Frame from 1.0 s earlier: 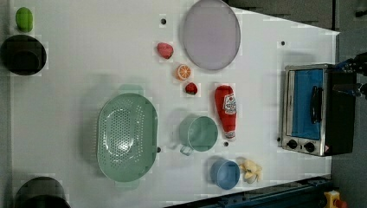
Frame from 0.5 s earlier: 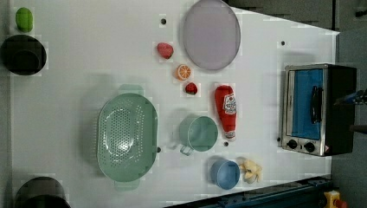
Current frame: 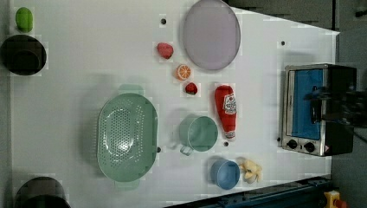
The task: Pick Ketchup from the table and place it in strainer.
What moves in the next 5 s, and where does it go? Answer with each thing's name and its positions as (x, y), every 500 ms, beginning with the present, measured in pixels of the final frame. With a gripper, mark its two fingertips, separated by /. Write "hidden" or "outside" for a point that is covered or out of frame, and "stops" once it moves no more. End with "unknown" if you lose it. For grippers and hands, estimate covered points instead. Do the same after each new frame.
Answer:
red ketchup bottle: (227, 110) (227, 110) (227, 110) (226, 112) (227, 112) (240, 105) (258, 101) (214, 120) (155, 141) (136, 142) (127, 137)
black robot gripper: (304, 97)/(322, 117) (249, 104)/(268, 105) (234, 107)/(253, 107) (221, 111)/(240, 110) (217, 113)/(235, 112) (228, 105)/(246, 106) (243, 100)/(265, 102) (198, 120)/(222, 122) (139, 139)/(163, 141) (139, 136)/(164, 139) (167, 125)/(193, 128)

